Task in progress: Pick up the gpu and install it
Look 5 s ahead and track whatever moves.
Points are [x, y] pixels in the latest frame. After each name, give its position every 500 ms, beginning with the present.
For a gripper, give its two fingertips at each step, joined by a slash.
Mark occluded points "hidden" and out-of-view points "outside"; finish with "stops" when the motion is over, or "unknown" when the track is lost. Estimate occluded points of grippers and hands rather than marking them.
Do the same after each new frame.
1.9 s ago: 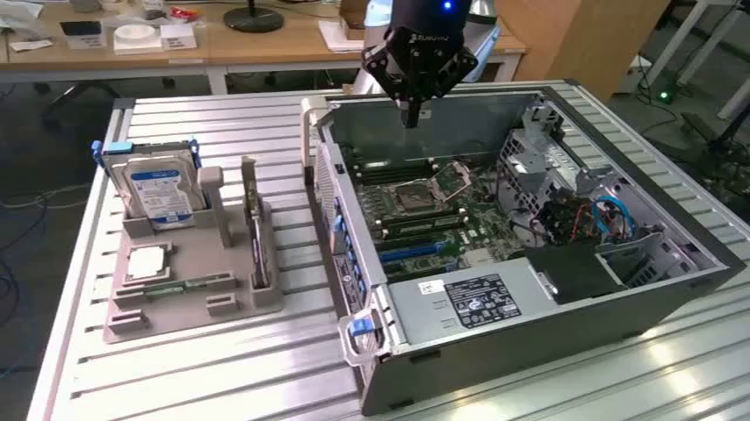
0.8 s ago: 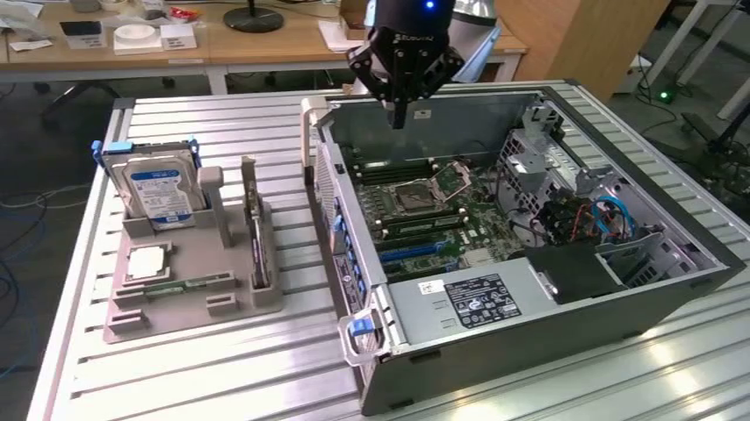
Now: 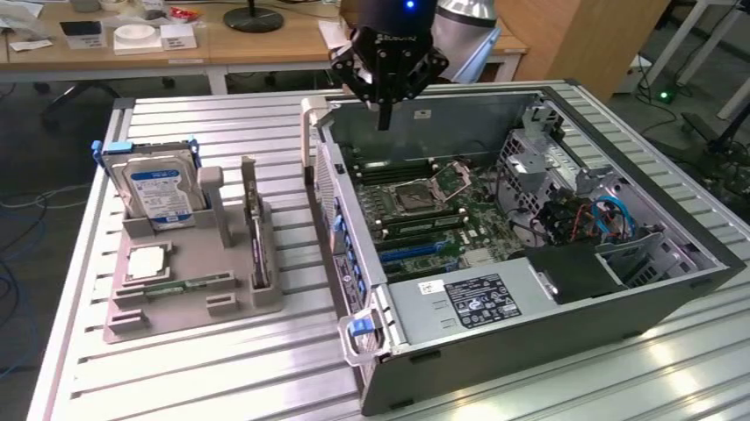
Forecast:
gripper: [382, 126]/[381, 126] [373, 127]/[372, 127] [365, 128]/[365, 128] [357, 128]/[356, 128] [348, 129]/[348, 129] [340, 130]/[339, 130] [331, 131]/[330, 131] [323, 132]/[322, 132] [315, 133]/[314, 133] [308, 134]/[307, 134] [300, 135]/[300, 135]

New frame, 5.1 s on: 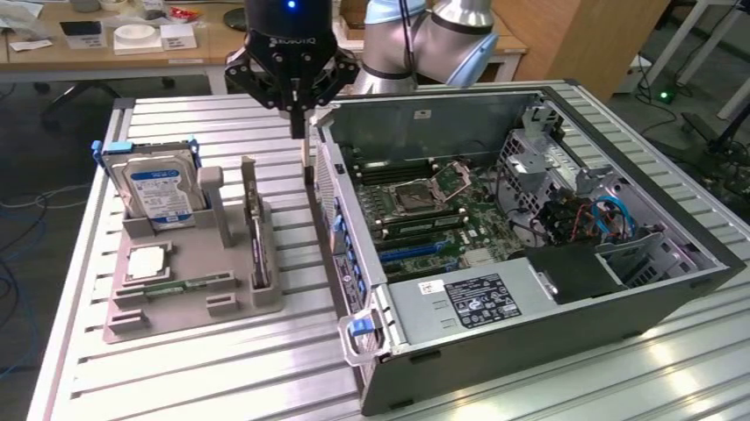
gripper: [299, 135]/[298, 135] [292, 135]/[292, 135] [288, 136]/[287, 136] [287, 136]/[287, 136] [287, 136]/[287, 136] [285, 136]/[285, 136] [279, 137]/[278, 137] [270, 138]/[270, 138] [261, 140]/[260, 140] [247, 141]/[246, 142] [232, 143]/[231, 143]

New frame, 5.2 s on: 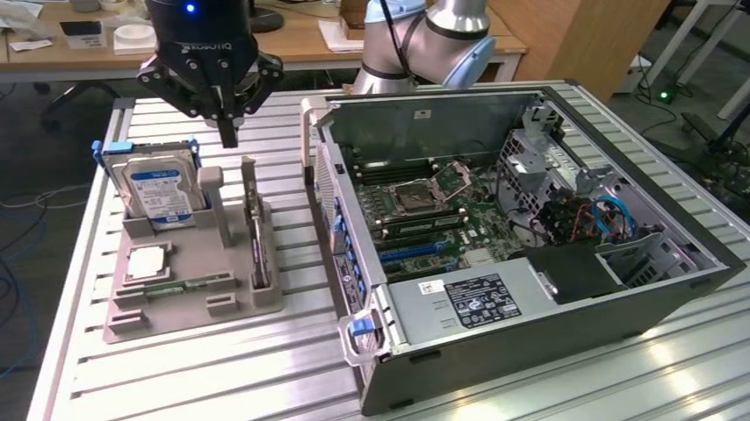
gripper: [231, 143]/[230, 143] [231, 143]/[230, 143] [233, 143]/[228, 144] [242, 143]/[219, 144] [250, 141]/[210, 144] [254, 142]/[206, 146] [254, 146]/[207, 150] [256, 153]/[210, 158] [258, 159]/[212, 164] [263, 164]/[211, 170] [265, 171]/[214, 177]

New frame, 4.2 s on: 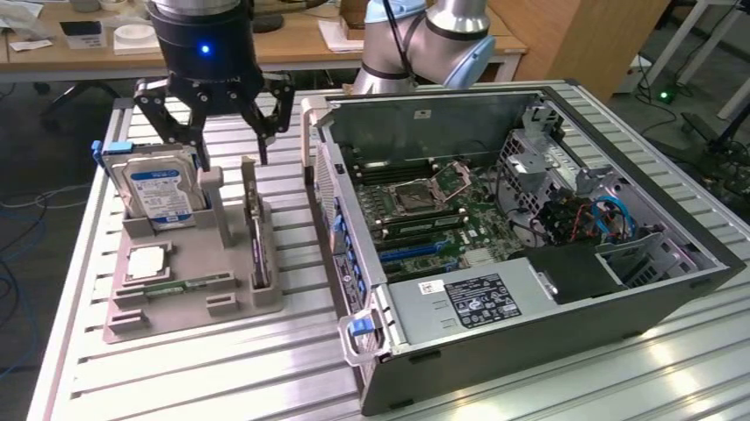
gripper: [259, 162]/[212, 167] [264, 167]/[212, 172] [266, 174]/[215, 180] [267, 180]/[217, 186] [268, 187]/[218, 194] [269, 193]/[220, 199] [270, 198]/[222, 205] [271, 203]/[223, 210] [271, 208]/[225, 215] [272, 213]/[226, 220] [273, 217]/[228, 224]

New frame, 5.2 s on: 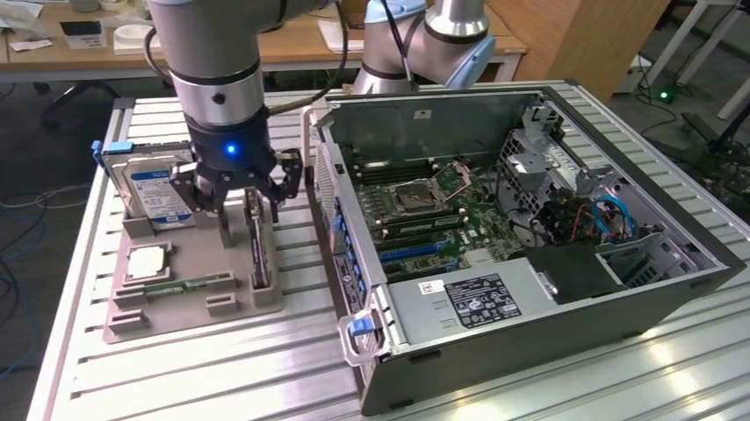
gripper: [273, 219]/[228, 225] [273, 222]/[229, 228] [274, 226]/[230, 232] [275, 230]/[232, 237] [275, 234]/[233, 241] [276, 238]/[234, 245] [276, 242]/[235, 249] [276, 242]/[235, 249] [274, 243]/[238, 249] [269, 244]/[242, 249] [266, 245]/[246, 248]

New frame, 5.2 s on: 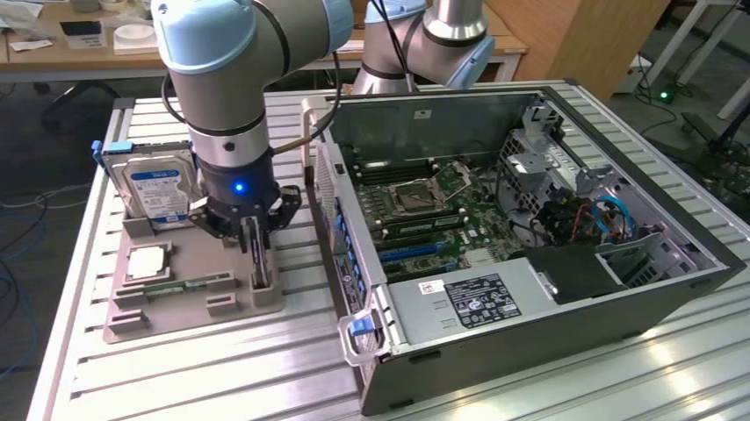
graphics card: [255, 237] [255, 237] [255, 237] [255, 236] [254, 233] [252, 223] [250, 213] [248, 200] [245, 188] [243, 175] [240, 163]
gripper: [266, 245]/[246, 248] [264, 246]/[248, 248] [263, 246]/[250, 248] [263, 246]/[250, 248] [262, 241]/[249, 243] [260, 231]/[247, 233] [259, 220]/[244, 222] [257, 208]/[242, 210] [255, 196]/[240, 198] [253, 182]/[237, 184] [250, 168]/[234, 169]

